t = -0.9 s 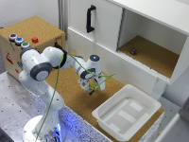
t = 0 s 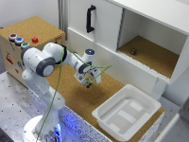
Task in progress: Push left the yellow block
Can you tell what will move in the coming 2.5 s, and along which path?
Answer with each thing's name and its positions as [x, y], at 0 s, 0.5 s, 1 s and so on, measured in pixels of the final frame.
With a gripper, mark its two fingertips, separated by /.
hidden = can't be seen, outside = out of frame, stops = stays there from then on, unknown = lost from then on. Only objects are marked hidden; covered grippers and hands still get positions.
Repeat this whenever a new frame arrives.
yellow block: [88, 80] [85, 76] [81, 74] [79, 73] stops
gripper: [92, 79]/[92, 79] [89, 76]/[89, 76] [85, 71]/[85, 71] [83, 70]/[83, 70] [82, 70]/[82, 70] [84, 70]/[82, 69]

